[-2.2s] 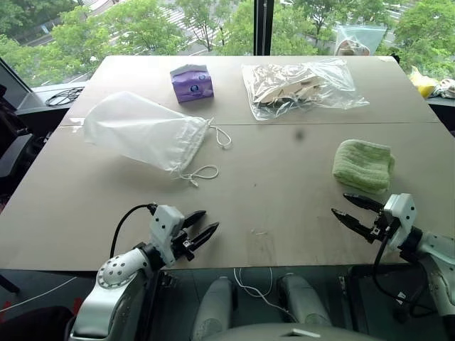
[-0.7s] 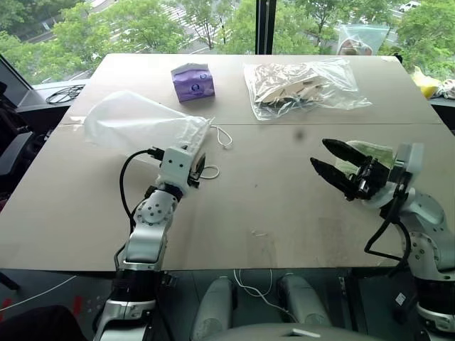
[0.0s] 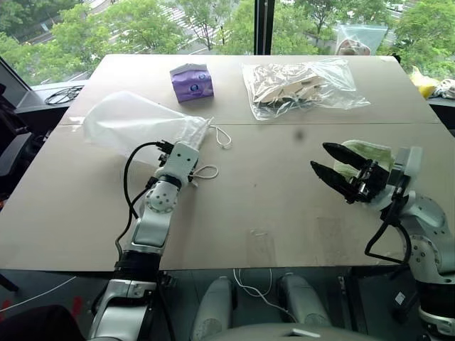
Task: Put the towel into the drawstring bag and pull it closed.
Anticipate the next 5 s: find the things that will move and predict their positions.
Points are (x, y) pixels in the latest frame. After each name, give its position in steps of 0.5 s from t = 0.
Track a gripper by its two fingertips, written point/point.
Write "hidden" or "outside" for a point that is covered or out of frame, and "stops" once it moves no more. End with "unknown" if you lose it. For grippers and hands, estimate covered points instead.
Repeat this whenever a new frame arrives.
white drawstring bag: (146, 131) (141, 127) (153, 121) (177, 116) (180, 115) (182, 117) (194, 111) (207, 105) (213, 100) (200, 87) (206, 92)
green towel: (363, 166) (363, 166) (364, 166) (371, 164) (380, 157) (385, 152) (336, 150) (287, 147) (251, 145) (259, 146) (266, 127)
left gripper: (178, 151)/(192, 160) (172, 150)/(180, 155) (172, 137)/(176, 139) (177, 118)/(180, 119) (182, 113)/(184, 115) (191, 111)/(194, 112) (209, 114)/(212, 116) (227, 117)/(229, 119) (244, 119)/(246, 121) (259, 114)/(261, 116) (271, 131)/(272, 133)
right gripper: (310, 161)/(323, 144) (314, 160)/(328, 142) (328, 159)/(350, 141) (349, 164)/(380, 146) (362, 166)/(387, 153) (381, 156)/(393, 150) (335, 155)/(345, 148) (289, 154)/(297, 146) (253, 152)/(259, 144) (251, 147)/(256, 143) (265, 129)/(271, 125)

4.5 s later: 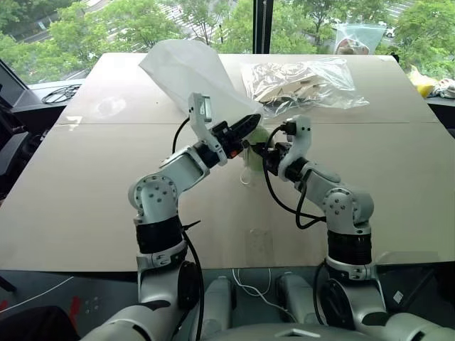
white drawstring bag: (200, 87) (206, 92) (211, 98) (220, 113) (234, 133) (250, 135) (266, 138) (278, 138) (292, 146) (292, 153) (292, 155)
green towel: (259, 146) (266, 127) (270, 118) (267, 132) (264, 147) (265, 146) (266, 144) (279, 145) (292, 149) (291, 153) (290, 155)
left gripper: (259, 114)/(261, 116) (271, 131)/(272, 133) (277, 140)/(278, 142) (269, 136)/(269, 138) (255, 131)/(256, 133) (258, 132)/(259, 134) (262, 133)/(262, 135) (259, 128)/(260, 131) (261, 128)/(262, 130) stops
right gripper: (251, 147)/(256, 143) (265, 129)/(271, 125) (272, 120)/(278, 116) (267, 130)/(271, 126) (263, 144)/(266, 140) (261, 145)/(266, 139) (260, 145)/(265, 138) (260, 167)/(272, 157) (260, 176)/(278, 160) (297, 195)/(316, 175) (305, 207)/(327, 185)

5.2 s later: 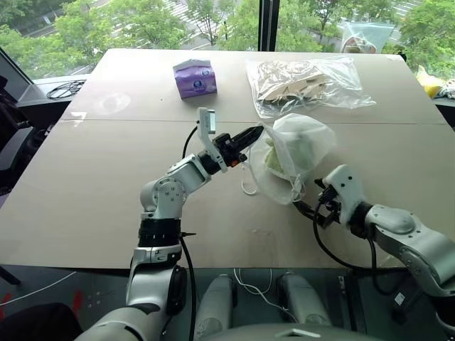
white drawstring bag: (292, 155) (289, 153) (290, 147) (292, 146) (292, 148) (292, 151) (293, 151) (298, 119) (293, 119) (293, 123) (293, 128)
green towel: (290, 155) (287, 154) (289, 151) (292, 150) (293, 151) (294, 153) (294, 153) (299, 124) (295, 124) (295, 128) (294, 132)
left gripper: (262, 126)/(263, 128) (262, 126)/(263, 128) (264, 129)/(265, 131) (267, 136)/(269, 139) (258, 152)/(262, 157) (249, 168)/(255, 176) (252, 161)/(253, 166) (190, 106)/(193, 107) (145, 87)/(148, 89) (177, 96)/(180, 98) (209, 105)/(212, 107)
right gripper: (293, 202)/(315, 181) (302, 193)/(307, 187) (346, 168)/(349, 166) (364, 157)/(367, 156) (363, 157)/(366, 156) (363, 157)/(365, 156) (369, 156)/(372, 153) (429, 122)/(432, 121) (453, 122)/(454, 121) (410, 128)/(413, 126) (368, 133)/(371, 131)

